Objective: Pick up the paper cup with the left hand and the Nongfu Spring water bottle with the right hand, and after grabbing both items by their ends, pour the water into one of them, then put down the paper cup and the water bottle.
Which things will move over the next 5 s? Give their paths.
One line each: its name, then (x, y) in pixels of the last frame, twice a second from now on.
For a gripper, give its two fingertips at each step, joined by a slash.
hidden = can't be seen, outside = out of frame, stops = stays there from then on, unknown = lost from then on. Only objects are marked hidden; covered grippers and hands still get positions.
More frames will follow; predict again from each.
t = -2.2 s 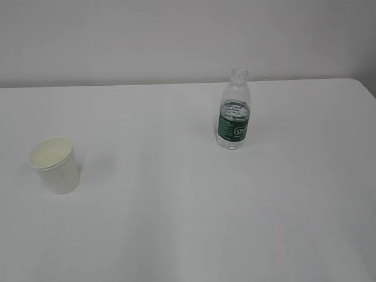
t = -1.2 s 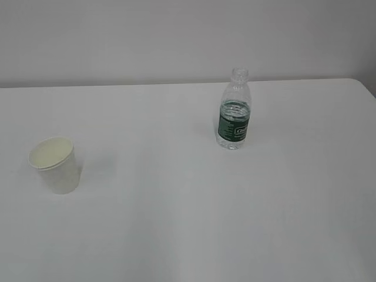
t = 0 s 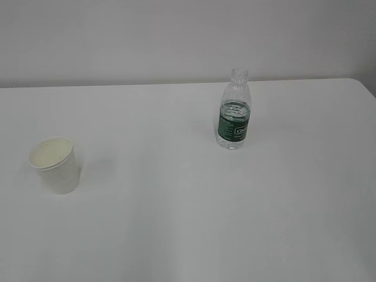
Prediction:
robot's left gripper: outside outside outside outside outside outside outside outside/(5, 68) outside/(2, 106) outside/(6, 126) (8, 182)/(30, 184)
robot's right gripper: outside outside outside outside outside outside outside (355, 68)/outside (336, 81)/(375, 77) (299, 115)/(332, 109) (284, 150)/(313, 144)

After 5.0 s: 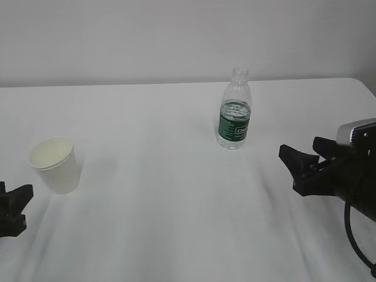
robot's left gripper: (9, 184)/(30, 187) (12, 192)/(34, 195) (9, 194)/(37, 197) (15, 201)/(50, 205) (24, 192)/(58, 197) stops
robot's right gripper: (283, 150)/(312, 144) (269, 149)/(300, 141) (257, 142)/(286, 133) (246, 139)/(272, 129) (243, 132)/(269, 121) (233, 133)/(257, 124) (224, 129)/(247, 120) (221, 125)/(244, 116) (220, 124)/(242, 115) (219, 134)/(240, 125) (218, 130)/(239, 122)

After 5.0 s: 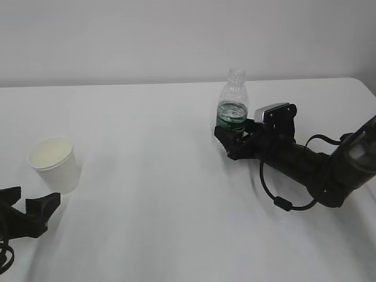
clear water bottle with green label: (232, 112) (233, 112) (233, 112) (232, 113) (233, 114) (245, 115) (264, 116) (279, 119) (289, 127) stops
robot's left gripper: (25, 192)/(58, 197) (25, 192)/(57, 197) (25, 192)/(57, 197) (26, 192)/(57, 197) (26, 192)/(57, 197) (26, 192)/(57, 197) (27, 192)/(58, 197) (27, 192)/(58, 197) (26, 192)/(59, 197) (31, 172)/(67, 177) (38, 172)/(73, 177)
robot's right gripper: (218, 130)/(239, 122) (220, 129)/(238, 123) (221, 128)/(237, 123) (220, 128)/(233, 123) (221, 130)/(234, 125) (231, 130)/(245, 125) (249, 136)/(264, 131) (265, 136)/(283, 131) (273, 148)/(291, 143) stops

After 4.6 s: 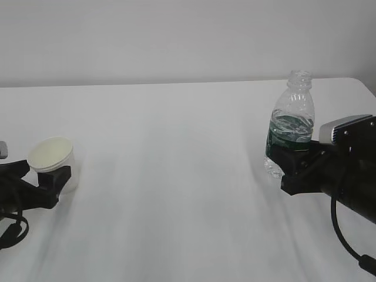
white paper cup: (55, 165) (55, 165) (55, 165) (55, 165) (57, 164) (67, 165) (79, 167) (102, 167) (131, 164) (161, 157) (183, 174)
clear water bottle with green label: (291, 128) (290, 128) (290, 127) (290, 127) (290, 127) (290, 127) (290, 127) (291, 130) (292, 133) (294, 141) (307, 123)
robot's left gripper: (34, 166)/(69, 171) (41, 171)/(76, 176) (50, 166)/(83, 171) (54, 165)/(84, 169) (58, 165)/(81, 169) (64, 166)/(86, 170) (80, 170)/(99, 177) (99, 166)/(115, 178) (134, 184)/(146, 198) (171, 158)/(181, 171) (192, 171)/(201, 187)
robot's right gripper: (273, 149)/(291, 143) (273, 149)/(291, 143) (273, 149)/(292, 143) (273, 149)/(292, 143) (273, 149)/(292, 143) (273, 149)/(292, 143) (273, 149)/(292, 143) (273, 149)/(292, 143) (273, 149)/(291, 143) (276, 162)/(295, 156) (287, 145)/(307, 138)

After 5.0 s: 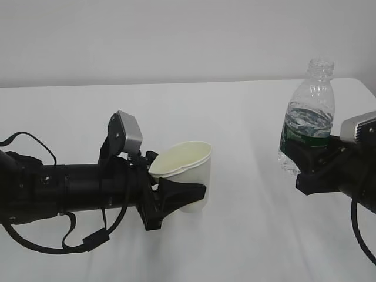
white paper cup: (185, 175) (206, 180) (212, 184) (219, 191) (230, 204) (234, 209) (234, 211) (235, 211) (235, 211) stops
clear water bottle with green label: (308, 122) (315, 123) (324, 127) (330, 131) (321, 132) (313, 137) (309, 141) (307, 145) (305, 146) (304, 149) (303, 153)
robot's left gripper: (194, 174)/(203, 190) (213, 179)/(223, 198) (223, 185)/(233, 205) (227, 190)/(236, 211) (234, 205)/(245, 226) (241, 209)/(252, 231) (242, 211)/(252, 233) (242, 211)/(252, 233) (242, 211)/(251, 233) (242, 210)/(251, 234) (243, 213)/(251, 238)
robot's right gripper: (287, 144)/(307, 138) (295, 146)/(315, 140) (310, 144)/(332, 137) (312, 162)/(334, 151) (309, 160)/(329, 146) (306, 165)/(324, 148) (307, 167)/(322, 147) (308, 168)/(321, 145) (309, 169)/(320, 145) stops

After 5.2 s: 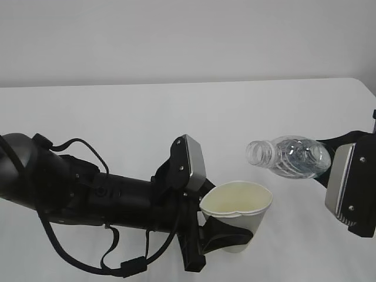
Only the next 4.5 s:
robot's right gripper: (312, 170)/(318, 144) (309, 162)/(313, 136) (310, 156)/(314, 129) (311, 152)/(315, 126) (312, 152)/(314, 126) (312, 148)/(314, 122) stops

